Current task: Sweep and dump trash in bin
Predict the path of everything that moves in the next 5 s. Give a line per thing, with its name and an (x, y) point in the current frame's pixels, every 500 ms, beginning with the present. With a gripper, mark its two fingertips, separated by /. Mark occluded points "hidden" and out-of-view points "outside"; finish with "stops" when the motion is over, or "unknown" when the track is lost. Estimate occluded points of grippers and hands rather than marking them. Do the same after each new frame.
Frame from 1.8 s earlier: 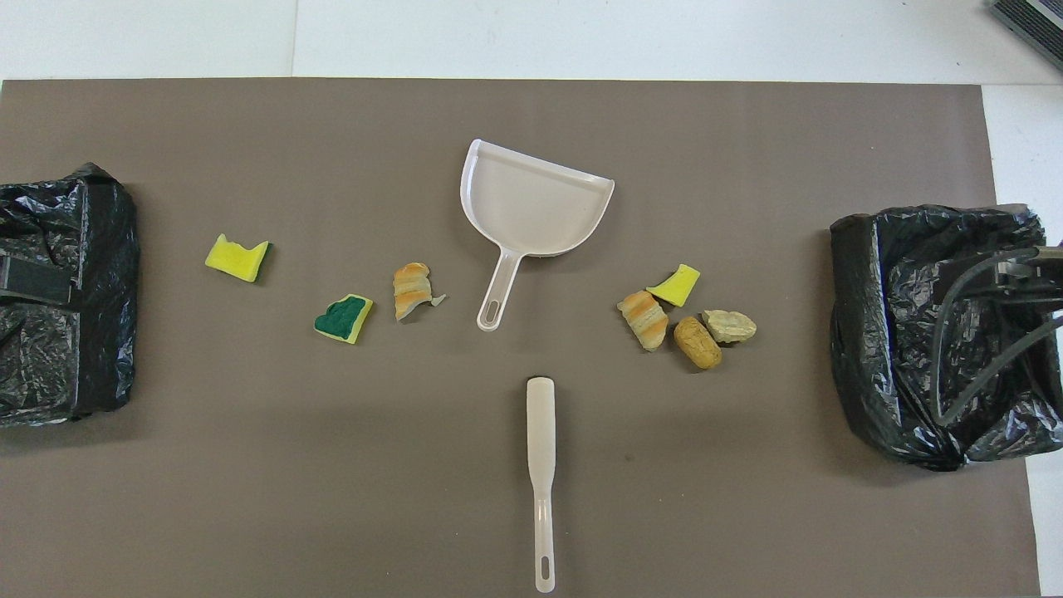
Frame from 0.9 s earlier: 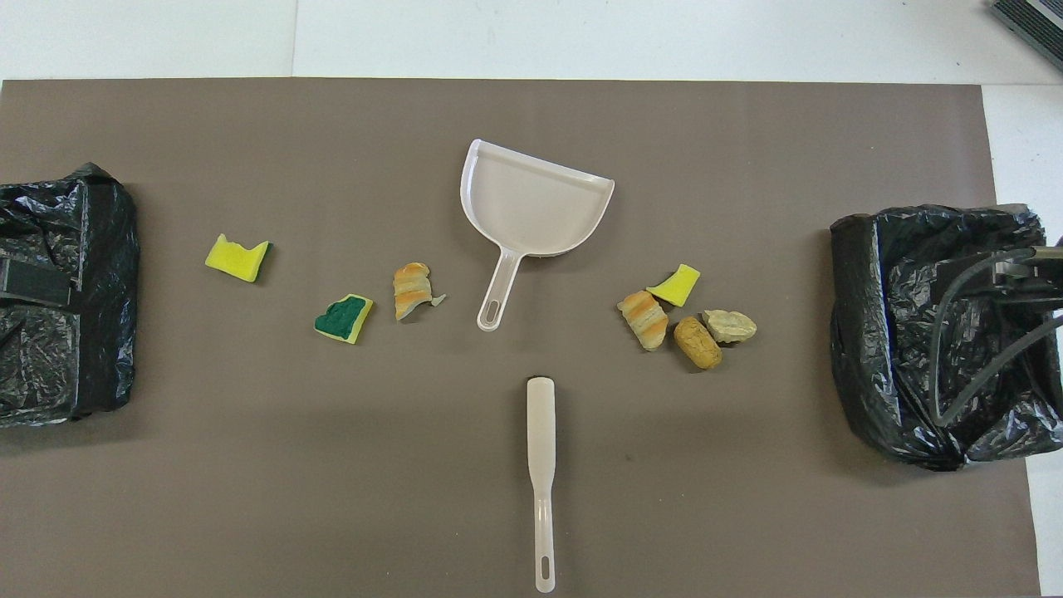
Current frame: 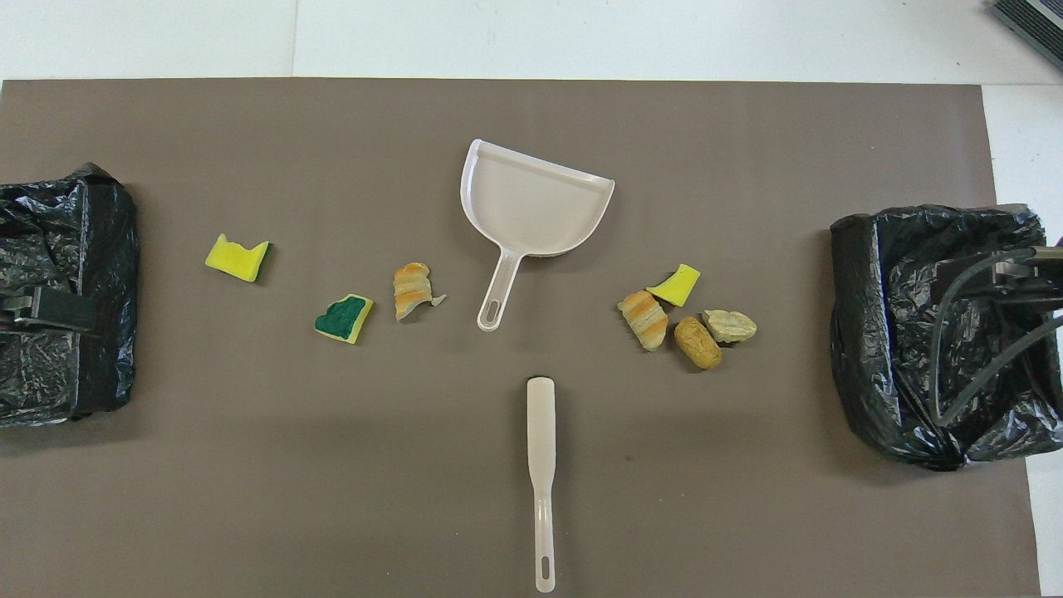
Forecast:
beige dustpan: (531, 213) (531, 213) (531, 213) (531, 213) (531, 213) (531, 213) (531, 213) (531, 213) (529, 209) (537, 184) (591, 169)
beige hand brush: (541, 473) (541, 473) (541, 473) (541, 473) (541, 473) (541, 473) (541, 473) (541, 473) (518, 475) (474, 470) (361, 415)
robot's left gripper: (94, 324)/(5, 329) (168, 329)/(85, 327) (292, 349)/(218, 340) (456, 407)/(391, 398) (540, 475)/(475, 465) (572, 521)/(508, 508) (558, 519)/(520, 511) (546, 513)/(525, 510) (526, 514)/(508, 512) (463, 509)/(445, 509) (366, 452)/(347, 453)
robot's right gripper: (1036, 299)/(939, 293) (1036, 299)/(939, 293) (1019, 301)/(926, 294) (887, 296)/(805, 274) (697, 259)/(630, 228) (582, 278)/(521, 245) (527, 301)/(469, 276) (521, 308)/(467, 288) (501, 294)/(482, 286) (522, 266)/(501, 260) (621, 266)/(597, 266)

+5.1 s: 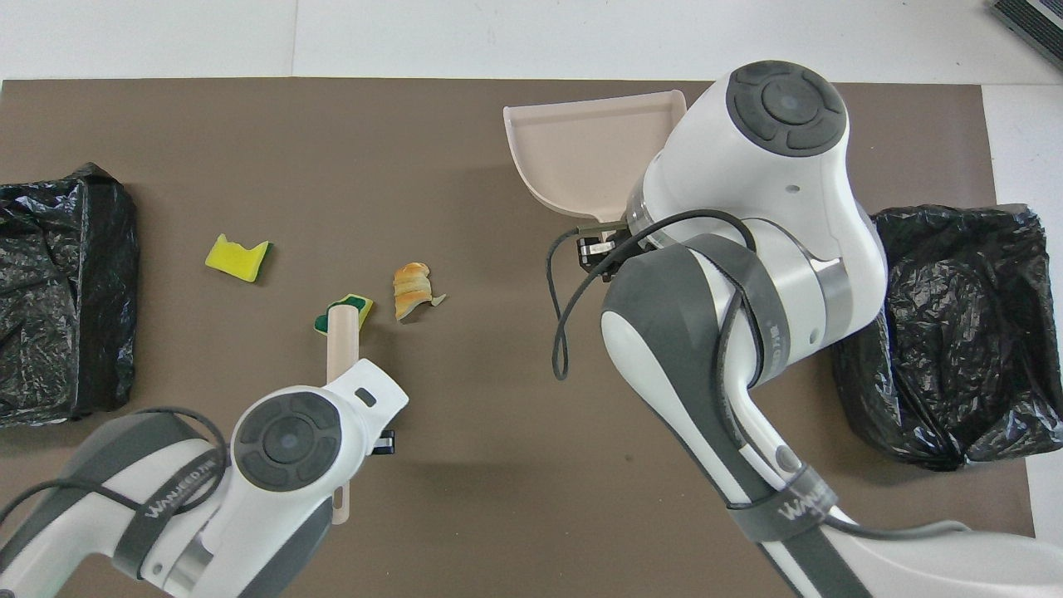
beige dustpan: (600, 168) (581, 201) (562, 263) (544, 298) (539, 322) stops
beige hand brush: (342, 405) (256, 328) (173, 277) (190, 280) (269, 309) (350, 341) (429, 375) (473, 399) (419, 352) (411, 309) (477, 349)
notched yellow sponge piece: (237, 257) (237, 257) (237, 257) (248, 259) (319, 280) (401, 304) (481, 327) (525, 352) (534, 353) (535, 352) (545, 354)
green and yellow sponge piece: (344, 319) (344, 319) (344, 319) (344, 319) (354, 323) (398, 349) (451, 382) hidden (448, 359) (474, 335) (507, 364)
torn croissant piece: (414, 291) (414, 291) (414, 291) (414, 291) (414, 291) (436, 284) (466, 275) (477, 272) (477, 270) (478, 269) (538, 301)
robot's left gripper: (350, 441)/(330, 442) (221, 341)/(202, 340) (143, 298)/(124, 295) (215, 328)/(198, 324) (289, 351)/(273, 347) (344, 368)/(328, 364) (428, 408)/(412, 402) (479, 442)/(463, 435) (418, 391)/(401, 386) (401, 343)/(385, 338) (473, 388)/(457, 382)
robot's right gripper: (634, 272)/(610, 275) (678, 285)/(662, 302) (677, 304)/(667, 323) (649, 316)/(645, 337) (640, 325)/(637, 346) stops

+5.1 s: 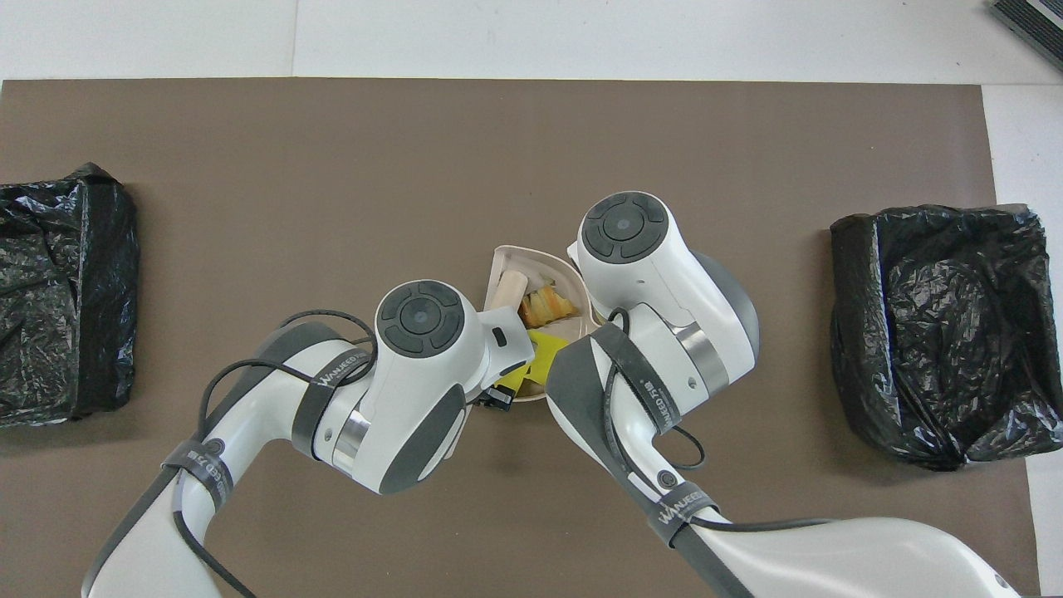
beige dustpan: (545, 326) (543, 319) (563, 279) (672, 245) (885, 290) (1035, 332) (1061, 349) (1061, 343) stops
beige hand brush: (487, 355) (449, 347) (392, 342) (411, 407) (457, 478) (483, 517) stops
notched yellow sponge piece: (546, 354) (548, 346) (568, 311) (679, 282) (902, 330) (1049, 372) (1061, 383) (1057, 367) (1038, 351) (1019, 347) (986, 348)
green and yellow sponge piece: (512, 369) (508, 364) (522, 321) (630, 287) (853, 334) (1014, 373) (1052, 386) (1035, 380) (1002, 378) (980, 376) (982, 377)
torn croissant piece: (546, 306) (548, 302) (572, 265) (686, 231) (901, 275) (1042, 314) (1057, 327) (1029, 323) (974, 324) (928, 337) (928, 337)
robot's left gripper: (479, 396)/(463, 390) (445, 381)/(429, 377) (388, 370)/(369, 370) (431, 455)/(411, 457) (482, 540)/(464, 541) (493, 556)/(475, 558) (494, 502)/(434, 517) (409, 383)/(345, 396) (320, 310)/(253, 318) (232, 292)/(161, 291) (168, 302)/(88, 297)
robot's right gripper: (643, 332)/(639, 353) (642, 332)/(638, 352) (652, 308)/(645, 328) (779, 272)/(770, 293) (1049, 309)/(1044, 331) outside outside outside outside outside outside

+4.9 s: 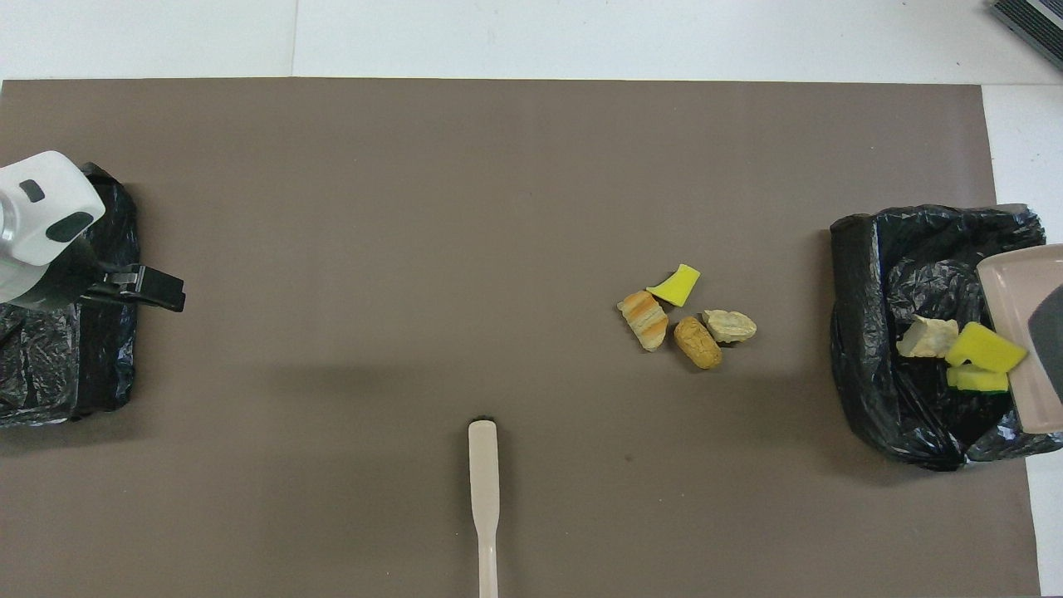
beige dustpan: (1061, 337) (1061, 337) (895, 277) (772, 238) (579, 232) (472, 252) (476, 255) stops
robot's left gripper: (176, 299)/(98, 295) (148, 299)/(63, 294) (149, 294)/(65, 286) (151, 288)/(66, 280) (152, 291)/(69, 281) (156, 299)/(74, 288) (163, 297)/(82, 286) (184, 292)/(105, 280) (299, 284)/(229, 271) (420, 296)/(356, 284) (489, 331)/(426, 322)
robot's right gripper: outside outside outside (741, 328)/(716, 336) (548, 327)/(525, 327) (483, 342)/(461, 342) (490, 341)/(466, 340) (546, 341)/(480, 334) (577, 462)/(498, 465) (552, 577)/(479, 580) (528, 592)/(463, 590)

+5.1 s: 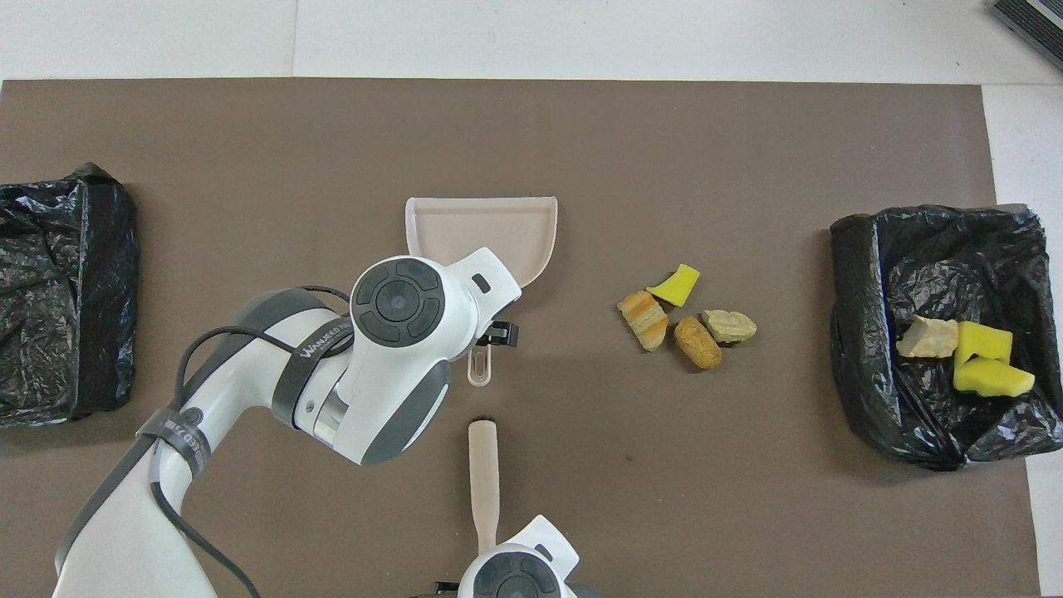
beige dustpan: (482, 257) (482, 257) (485, 255) (475, 244) (456, 262) (437, 280) (422, 299) (437, 325) (447, 322) stops
beige hand brush: (485, 513) (487, 513) (515, 509) (622, 490) (672, 443) (720, 394) (760, 352) (708, 361) (631, 364) (557, 364) (543, 359)
striped bread piece: (643, 319) (643, 319) (643, 319) (643, 319) (643, 319) (643, 319) (642, 319) (625, 318) (568, 319) (515, 306) (495, 301)
small yellow sponge wedge: (676, 286) (676, 286) (676, 286) (676, 286) (676, 286) (676, 286) (676, 286) (664, 286) (603, 284) (545, 272) (520, 267)
golden brown nugget: (698, 342) (698, 342) (698, 342) (698, 342) (698, 342) (698, 342) (695, 343) (660, 352) (597, 361) (563, 364) (544, 366)
pale bread chunk: (728, 326) (728, 326) (728, 326) (728, 326) (729, 327) (730, 328) (727, 329) (683, 334) (612, 334) (555, 331) (531, 330)
robot's left gripper: (495, 333)/(433, 325) (500, 343)/(446, 340) (490, 351)/(470, 350) (465, 339)/(444, 336) (352, 308)/(333, 299) (277, 300)/(265, 282) (306, 328)/(302, 307) (322, 342)/(320, 320) (341, 353)/(337, 332) stops
robot's right gripper: (525, 595)/(460, 594) (501, 592)/(478, 591) (516, 592)/(497, 590) (632, 585)/(610, 584) (769, 446)/(748, 448) (799, 417)/(779, 420) (786, 415)/(767, 417) (725, 427)/(707, 426) (633, 432)/(615, 430) (536, 438)/(520, 433) (541, 448)/(523, 446)

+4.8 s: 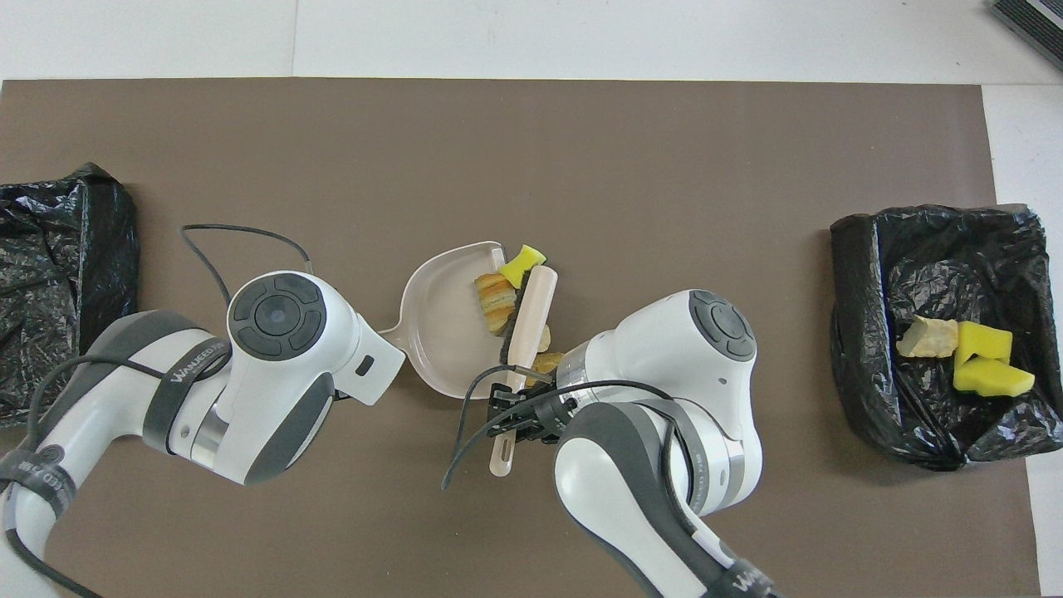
beige dustpan: (453, 324) (454, 324) (455, 324) (455, 325) (453, 323) (447, 320) (398, 305) (302, 280) (171, 276) (47, 289) (0, 299)
beige hand brush: (525, 364) (564, 354) (599, 344) (548, 359) (554, 379) (577, 408) (584, 448) (554, 461) (539, 455) (541, 451) (548, 452)
striped bread piece: (495, 301) (496, 301) (496, 301) (462, 306) (453, 302) (446, 298) (398, 282) (303, 255) (176, 249) (49, 267) hidden
small yellow sponge wedge: (522, 266) (519, 269) (516, 272) (485, 269) (478, 267) (473, 267) (425, 250) (330, 224) (200, 218) (68, 229) (0, 243)
golden brown nugget: (545, 365) (543, 366) (540, 367) (504, 378) (490, 376) (482, 373) (433, 360) (339, 341) (209, 340) (79, 356) (2, 365)
pale bread chunk: (531, 331) (531, 329) (529, 328) (499, 340) (490, 338) (484, 335) (434, 320) (340, 298) (210, 295) (78, 310) (2, 322)
robot's left gripper: (348, 356)/(344, 335) (348, 357)/(344, 336) (348, 357)/(344, 337) (348, 359)/(344, 338) (349, 362)/(345, 341) (343, 357)/(339, 336) (294, 343)/(291, 322) (183, 312)/(180, 290) (33, 312)/(31, 288) outside outside
robot's right gripper: (511, 435)/(494, 430) (626, 436)/(607, 441) (647, 396)/(632, 406) (582, 424)/(566, 432) (573, 433)/(556, 440) (615, 493)/(595, 498) (617, 538)/(597, 539) (563, 548)/(544, 548) (550, 529)/(532, 529) (552, 529)/(532, 530) (575, 503)/(519, 506)

